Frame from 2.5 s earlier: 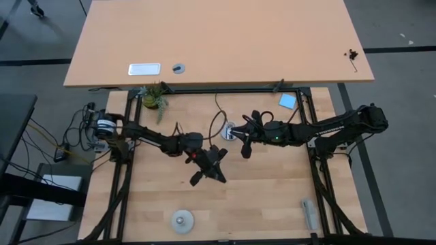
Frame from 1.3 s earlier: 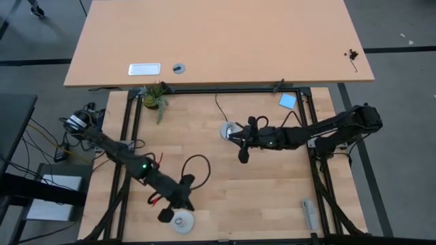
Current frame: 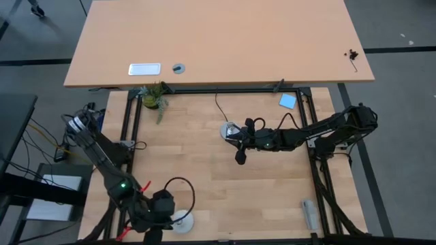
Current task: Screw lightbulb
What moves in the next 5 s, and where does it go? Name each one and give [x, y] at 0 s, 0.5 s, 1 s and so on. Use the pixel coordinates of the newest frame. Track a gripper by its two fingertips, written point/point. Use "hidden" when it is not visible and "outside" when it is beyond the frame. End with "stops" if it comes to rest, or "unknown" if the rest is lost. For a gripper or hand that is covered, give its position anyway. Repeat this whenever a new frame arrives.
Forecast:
white lightbulb: [182, 221] [182, 221] [182, 222] [182, 222] [181, 223] [198, 196] [220, 162] [237, 130] [240, 95] [244, 87] [250, 97]
robot's left gripper: [173, 223]/[172, 228] [176, 215]/[176, 228] [178, 212]/[178, 227] [181, 211]/[181, 226] [182, 215]/[181, 221] [193, 192]/[193, 197] [215, 157]/[216, 162] [231, 125]/[231, 130] [226, 79]/[226, 83] [225, 78]/[224, 82] [232, 90]/[231, 94]
robot's right gripper: [225, 140]/[226, 137] [225, 140]/[226, 137] [225, 141]/[226, 138] [225, 141]/[226, 138] [225, 141]/[226, 138] [230, 138]/[231, 135] [245, 135]/[246, 132] [252, 139]/[254, 137] [253, 127]/[253, 126] [244, 113]/[245, 110] [240, 108]/[243, 100]

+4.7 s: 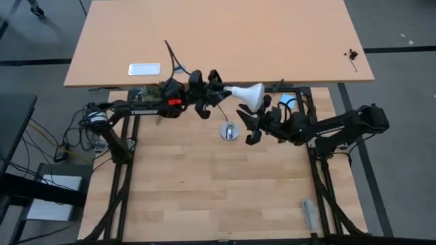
white lightbulb: [249, 95] [251, 98] [253, 101] [256, 102] [257, 101] [258, 100] [246, 104] [234, 111] [234, 114] stops
robot's left gripper: [231, 86]/[230, 90] [234, 94]/[233, 98] [239, 106]/[238, 111] [241, 110]/[240, 114] [240, 113]/[239, 118] [235, 110]/[233, 115] [227, 113]/[227, 116] [218, 123]/[218, 123] stops
robot's right gripper: [237, 110]/[239, 104] [242, 107]/[245, 98] [242, 107]/[245, 98] [241, 107]/[245, 97] [238, 109]/[242, 101] [243, 104]/[247, 97] [233, 111]/[236, 104] [222, 121]/[225, 115] stops

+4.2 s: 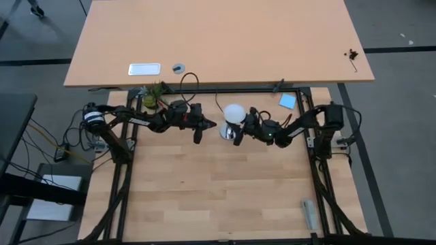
robot's right gripper: [226, 120]/[230, 115] [225, 120]/[229, 115] [224, 121]/[228, 116] [225, 121]/[228, 116] [224, 122]/[228, 116] [223, 121]/[229, 114] [223, 122]/[229, 115] [223, 123]/[229, 115] [224, 123]/[231, 114] [228, 127]/[235, 117] [231, 130]/[238, 120]

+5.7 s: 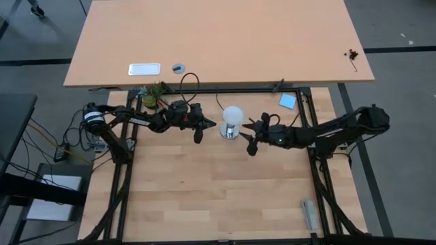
robot's right gripper: [239, 133]/[242, 126] [234, 116]/[235, 115] [230, 114]/[230, 113] [229, 118]/[230, 117] [230, 117]/[230, 117] [230, 115]/[230, 114] [229, 113]/[230, 113] [236, 103]/[236, 103] [236, 105]/[236, 104] [236, 105]/[236, 105] [238, 107]/[240, 104]

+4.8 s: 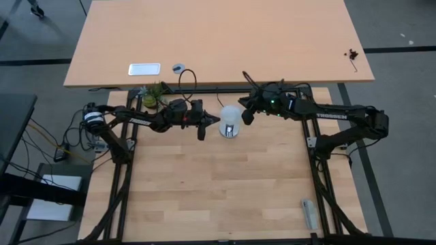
robot's left gripper: [220, 119]/[220, 119] [217, 126]/[217, 126] [221, 127]/[221, 127] [222, 126]/[222, 126] [225, 131]/[225, 131] [228, 137]/[228, 137] stops
robot's right gripper: [238, 101]/[240, 99] [239, 111]/[241, 108] [240, 119]/[242, 115] [238, 120]/[242, 111] [236, 119]/[239, 108] [237, 127]/[240, 111] [235, 130]/[237, 114] [236, 127]/[238, 110] [236, 127]/[238, 111] [243, 124]/[244, 109] [241, 136]/[243, 125]

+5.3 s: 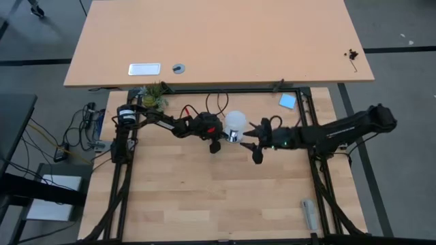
white lightbulb: [235, 121] [235, 121] [235, 121] [236, 117] [247, 109] [285, 120] [270, 129] [248, 118] [251, 105] [264, 97] [273, 97]
robot's right gripper: [240, 144]/[243, 134] [237, 138]/[243, 130] [233, 129]/[240, 122] [234, 126]/[238, 122] [235, 125]/[237, 123] [244, 121]/[249, 118] [251, 126]/[259, 121] [249, 133]/[253, 125] [252, 118]/[256, 112] [254, 113]/[257, 109] [264, 107]/[273, 106]

